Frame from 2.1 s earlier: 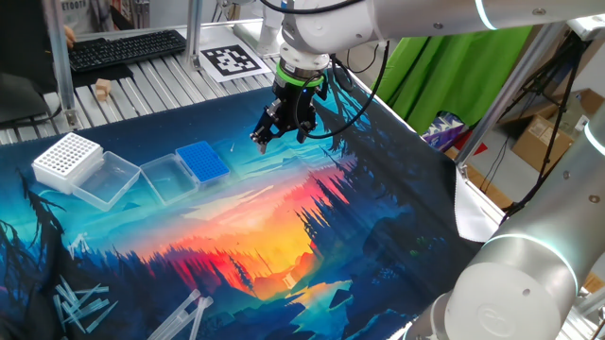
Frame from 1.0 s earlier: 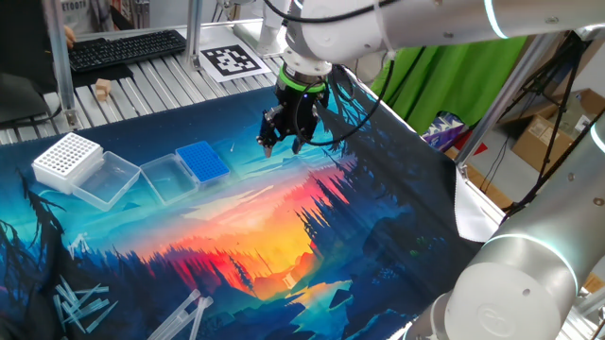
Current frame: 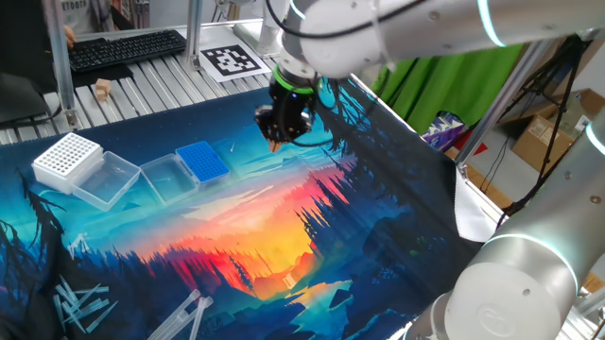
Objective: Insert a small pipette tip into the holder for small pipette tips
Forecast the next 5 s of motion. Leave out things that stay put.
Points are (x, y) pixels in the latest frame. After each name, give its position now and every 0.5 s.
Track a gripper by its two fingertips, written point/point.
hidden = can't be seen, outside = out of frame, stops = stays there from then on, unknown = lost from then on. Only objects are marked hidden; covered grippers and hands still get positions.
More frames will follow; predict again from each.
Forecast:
gripper: (270, 150)/(270, 150) (261, 141)/(261, 141) (254, 134)/(254, 134) (249, 127)/(249, 127) (247, 125)/(247, 125) (246, 124)/(246, 124) (246, 125)/(246, 125) (243, 124)/(250, 125) (242, 124)/(250, 125) (238, 122)/(253, 125) (233, 116)/(248, 120)

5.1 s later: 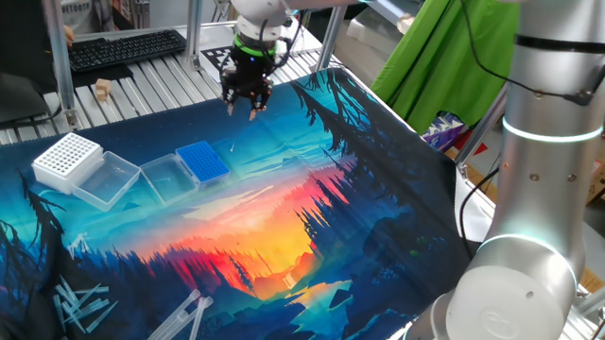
gripper: (231, 114)/(247, 118) (228, 115)/(243, 119) (228, 118)/(244, 120) (228, 120)/(243, 122) (228, 122)/(243, 124) (227, 124)/(242, 125) (227, 125)/(242, 124) (226, 126)/(241, 124) (227, 126)/(242, 125) (228, 125)/(243, 128) (228, 128)/(242, 133)

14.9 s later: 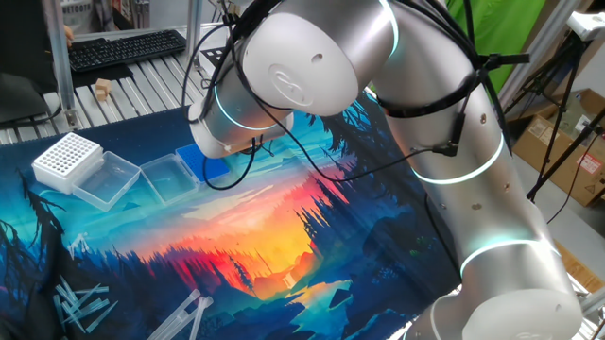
small clear pipette tip: hidden hidden hidden hidden (231, 148) (230, 150) (228, 150) (225, 149) (222, 150) (220, 155) (216, 159)
gripper: (230, 146)/(237, 148) (231, 146)/(234, 148) (232, 147)/(234, 148) (232, 145)/(233, 146) (230, 143)/(232, 143) (230, 144)/(231, 145) (227, 147)/(228, 147) (223, 146)/(224, 147) (221, 150)/(222, 151) (217, 156)/(219, 156) (214, 159)/(215, 160)

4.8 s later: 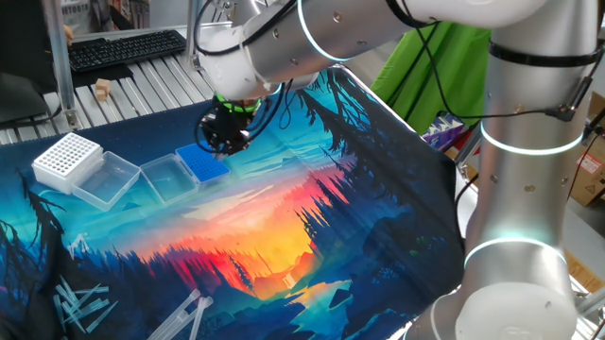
gripper: (216, 158)/(217, 158) (213, 159)/(214, 160) (211, 160)/(212, 161) (211, 161)/(212, 162) (210, 162)/(212, 162) (210, 162)/(211, 163) stops

